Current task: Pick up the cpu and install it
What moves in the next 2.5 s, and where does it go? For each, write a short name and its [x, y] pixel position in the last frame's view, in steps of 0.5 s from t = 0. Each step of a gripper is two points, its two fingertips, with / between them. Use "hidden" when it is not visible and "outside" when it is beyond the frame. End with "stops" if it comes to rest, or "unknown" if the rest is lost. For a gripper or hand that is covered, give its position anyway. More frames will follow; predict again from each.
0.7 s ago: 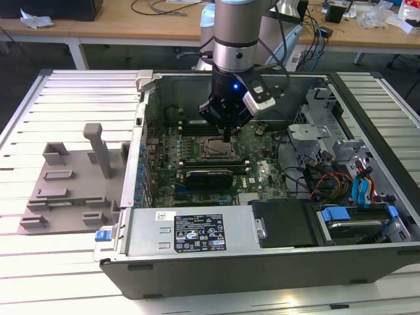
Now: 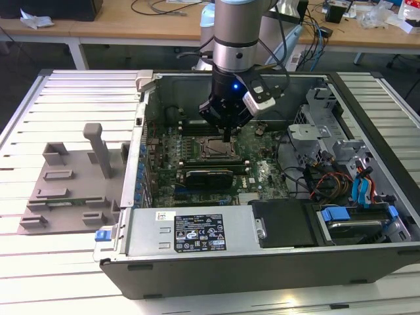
gripper: [226, 140]/[226, 140] [226, 140]/[226, 140] [227, 145]/[227, 145] [227, 145]/[227, 145] [226, 152]/[225, 152] [218, 155]/[217, 155]

